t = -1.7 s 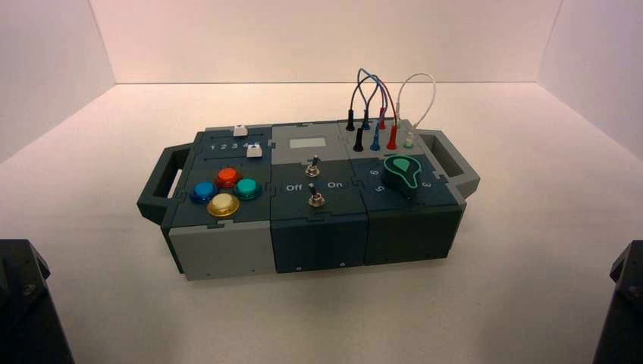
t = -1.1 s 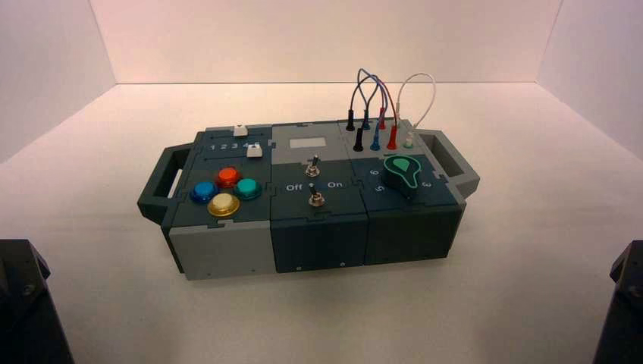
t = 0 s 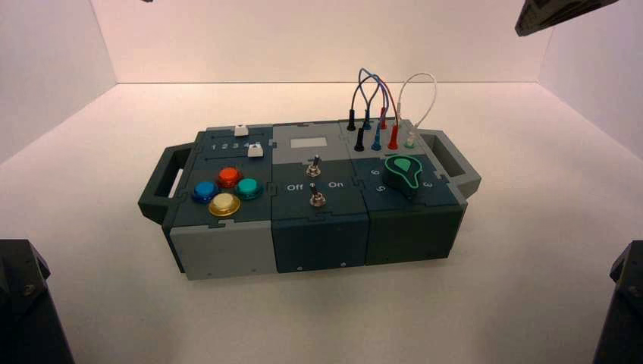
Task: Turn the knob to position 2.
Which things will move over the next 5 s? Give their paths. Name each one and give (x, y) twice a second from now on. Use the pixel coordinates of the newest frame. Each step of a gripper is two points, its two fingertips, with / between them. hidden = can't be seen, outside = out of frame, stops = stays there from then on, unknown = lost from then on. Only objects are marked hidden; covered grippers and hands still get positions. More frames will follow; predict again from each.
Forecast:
robot's left gripper: outside (177, 55)/(177, 55) (234, 60)/(234, 60) (267, 87)/(267, 87) (275, 77)/(275, 77) (278, 76)/(278, 76) (278, 78)/(278, 78) (280, 81)/(280, 81) (274, 93)/(274, 93) (274, 89)/(274, 89) (274, 87)/(274, 87)
robot's right gripper: (537, 15)/(537, 15) (542, 27)/(542, 27) (531, 28)/(531, 29) (504, 57)/(505, 57) (478, 105)/(479, 105) (452, 134)/(452, 134) (430, 156)/(431, 156) (418, 166)/(418, 166) (403, 177)/(403, 177) (395, 182)/(396, 182) (394, 184)/(394, 184)

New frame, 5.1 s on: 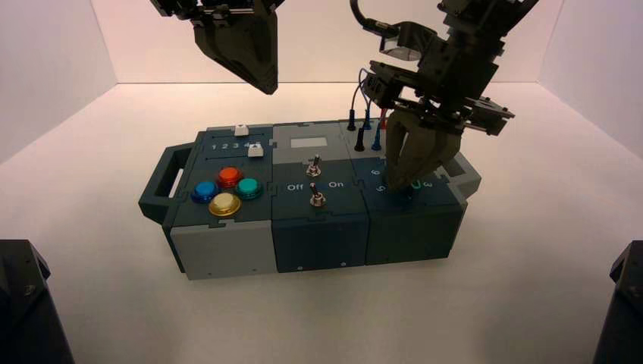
robot's right gripper: (392, 185)/(393, 186) (393, 187)/(393, 187) (399, 183)/(400, 183) (404, 186)/(405, 186) (414, 185)/(415, 185) (424, 181)/(424, 181) (431, 176)/(431, 176) (439, 171)/(439, 171) (438, 162)/(438, 162) (432, 155)/(433, 155) (431, 155)/(432, 155)

